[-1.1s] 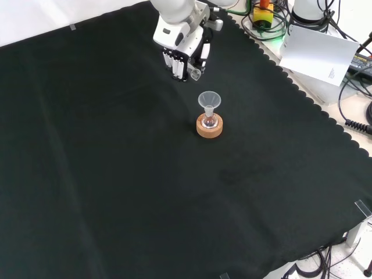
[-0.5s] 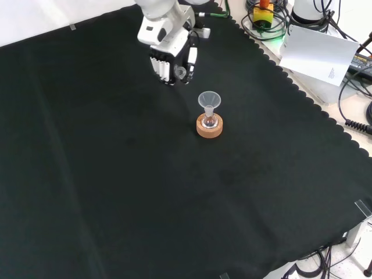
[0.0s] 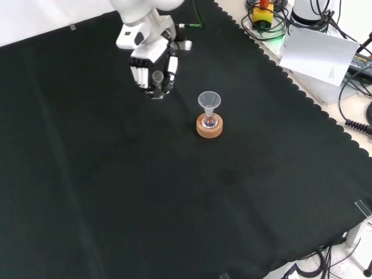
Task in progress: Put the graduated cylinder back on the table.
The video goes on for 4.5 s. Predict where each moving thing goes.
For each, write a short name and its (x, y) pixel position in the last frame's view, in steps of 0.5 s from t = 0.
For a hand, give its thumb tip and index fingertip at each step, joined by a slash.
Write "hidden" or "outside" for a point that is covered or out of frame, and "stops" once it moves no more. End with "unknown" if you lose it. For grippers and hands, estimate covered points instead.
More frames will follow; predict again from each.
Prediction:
clear graduated cylinder: (157, 84) (137, 95) (126, 105) (121, 111) (119, 116) (118, 117) (118, 116) stops
five-fingered robot hand: (163, 93)/(153, 92) (144, 102)/(132, 101) (132, 111)/(119, 109) (127, 116)/(115, 115) (125, 121)/(113, 119) (125, 121)/(113, 119) (125, 120)/(111, 118) (125, 117)/(108, 115) (125, 113)/(104, 112) (125, 102)/(91, 100)

